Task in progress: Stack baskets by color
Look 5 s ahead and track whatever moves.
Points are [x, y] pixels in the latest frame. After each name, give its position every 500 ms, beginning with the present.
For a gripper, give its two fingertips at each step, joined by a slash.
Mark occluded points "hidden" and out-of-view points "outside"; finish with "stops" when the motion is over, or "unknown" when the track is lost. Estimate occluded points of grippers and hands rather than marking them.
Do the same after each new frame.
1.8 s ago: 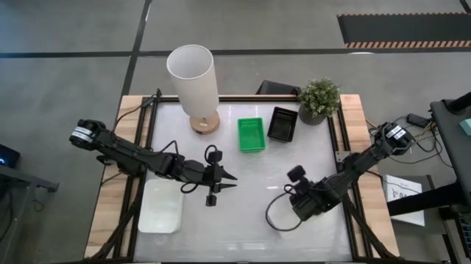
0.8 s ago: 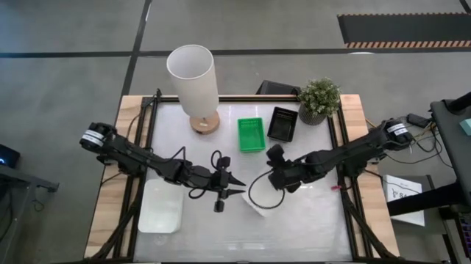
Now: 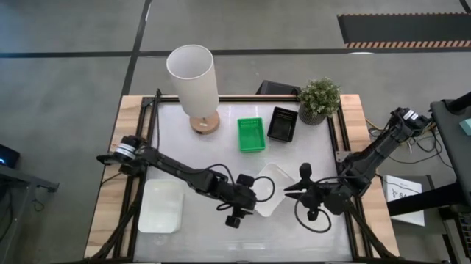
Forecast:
white plastic basket: [269, 190] [269, 190] [261, 187] [247, 185] [206, 187] [167, 193] [149, 199] [150, 204] [155, 207] stops
robot's left gripper: [254, 205]/[252, 213] [259, 206]/[256, 214] [260, 211]/[260, 211] [248, 212]/[248, 212] [197, 203]/[197, 203] [164, 219]/[164, 219] [156, 226]/[156, 226] [156, 224]/[157, 230] [162, 220]/[165, 227] [174, 184]/[176, 191] [172, 183]/[173, 191]

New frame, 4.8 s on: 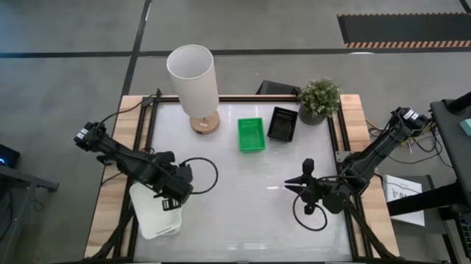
robot's left gripper: [175, 180]/[176, 188] [160, 181]/[161, 185] [159, 174]/[160, 177] [159, 174]/[161, 181] [160, 178]/[160, 178] [167, 182]/[167, 182] [168, 182]/[168, 182] [169, 178]/[169, 180] [170, 176]/[169, 183] [184, 178]/[184, 186] [230, 195]/[229, 198]

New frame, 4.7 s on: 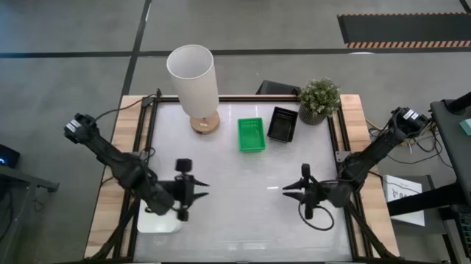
robot's left gripper: [207, 185]/[207, 191] [233, 193]/[233, 194] [212, 173]/[212, 173] [194, 162]/[194, 162] [187, 161]/[187, 161] [185, 162]/[185, 162] [187, 164]/[187, 164] stops
robot's right gripper: [283, 192]/[283, 189] [283, 178]/[283, 174] [293, 159]/[294, 156] [303, 155]/[303, 152] [306, 157]/[306, 154] [303, 163]/[303, 160] stops

